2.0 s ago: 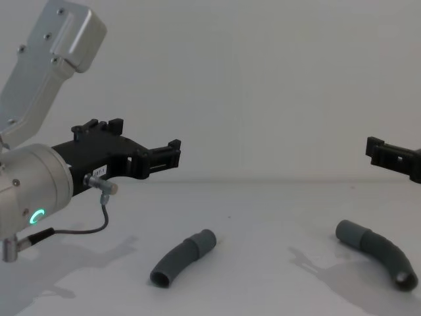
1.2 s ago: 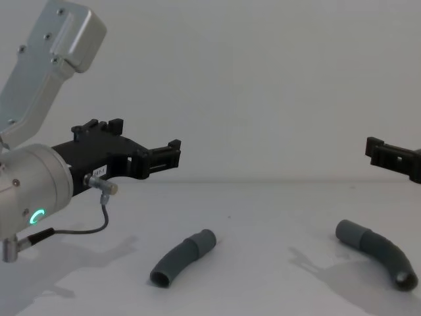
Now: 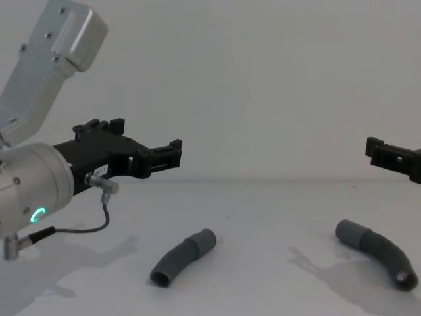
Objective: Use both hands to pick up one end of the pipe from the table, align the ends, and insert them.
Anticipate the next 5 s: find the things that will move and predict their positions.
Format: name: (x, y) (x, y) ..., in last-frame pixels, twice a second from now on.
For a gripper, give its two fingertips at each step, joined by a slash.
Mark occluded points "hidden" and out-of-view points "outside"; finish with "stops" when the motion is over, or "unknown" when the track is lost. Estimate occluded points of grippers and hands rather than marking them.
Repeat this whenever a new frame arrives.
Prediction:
left gripper: (178, 152)/(118, 128) (191, 162)/(136, 137) (198, 185)/(146, 162) (205, 209)/(156, 187) (210, 223)/(163, 203) (214, 231)/(169, 210) (218, 240)/(173, 218) (220, 246)/(176, 225) (221, 248)/(177, 229) (223, 250)/(180, 232) (219, 250)/(186, 235)

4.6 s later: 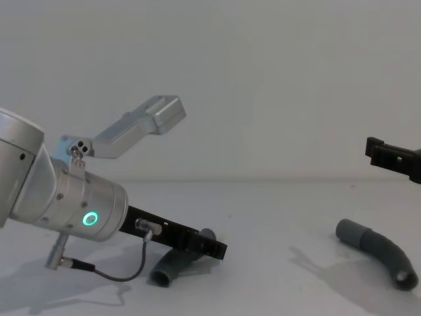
left gripper: (223, 251)/(181, 232) (218, 250)/(188, 236) (214, 248)/(195, 239) (211, 248)/(199, 241) stops
right gripper: (370, 147)/(420, 130) (369, 146)/(420, 130) (368, 145)/(420, 129) (367, 148)/(420, 131) (372, 169)/(420, 147) (381, 195)/(419, 175) (369, 208)/(408, 189) (357, 221)/(398, 203) (350, 235)/(392, 217) (350, 247)/(390, 231) (349, 251)/(389, 236)

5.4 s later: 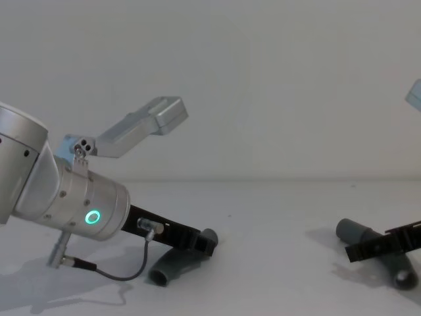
gray hose with white connector: (185, 255) (185, 255) (185, 255) (185, 255) (189, 245) (197, 225) (200, 216) (203, 207) (207, 204) (213, 211) (215, 216)
gray hose with socket cuff: (380, 250) (376, 250) (374, 252) (374, 253) (372, 242) (367, 220) (365, 209) (363, 197) (362, 196) (365, 212) (371, 219)
left gripper: (211, 248)/(199, 241) (211, 248)/(199, 241) (211, 248)/(199, 241) (211, 248)/(199, 241) (215, 238)/(202, 231) (222, 222)/(209, 213) (225, 216)/(212, 204) (228, 210)/(216, 195) (232, 209)/(221, 192) (237, 218)/(229, 199) (241, 223)/(233, 203)
right gripper: (349, 253)/(388, 238) (355, 253)/(383, 240) (362, 251)/(379, 243) (365, 250)/(377, 244) (363, 240)/(375, 234) (360, 220)/(370, 212) (358, 209)/(364, 197) (356, 199)/(358, 182) (357, 199)/(356, 179) (364, 217)/(359, 194) (369, 225)/(364, 201)

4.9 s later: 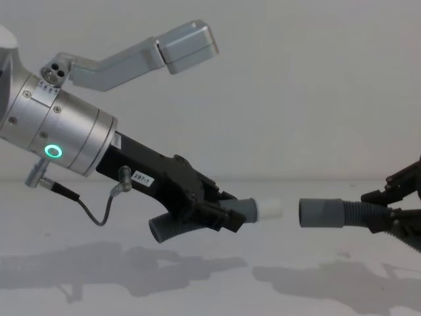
gray hose with white connector: (214, 215) (217, 219) (224, 220) (226, 220) (227, 221) (229, 220) (230, 219) (232, 219) (233, 219) (238, 217) (242, 216)
left gripper: (240, 223)/(232, 202) (243, 226)/(235, 206) (249, 227)/(241, 207) (251, 227)/(243, 207) (252, 228)/(245, 208) (253, 227)/(246, 208) (255, 226)/(248, 207) (256, 226)/(249, 208) (257, 226)/(250, 208) (263, 224)/(255, 205) (268, 223)/(260, 204)
right gripper: (369, 224)/(364, 200) (371, 229)/(367, 205) (371, 226)/(366, 203) (368, 227)/(364, 205) (364, 227)/(361, 206) (363, 229)/(359, 208) (364, 231)/(360, 209) (364, 227)/(360, 206) stops

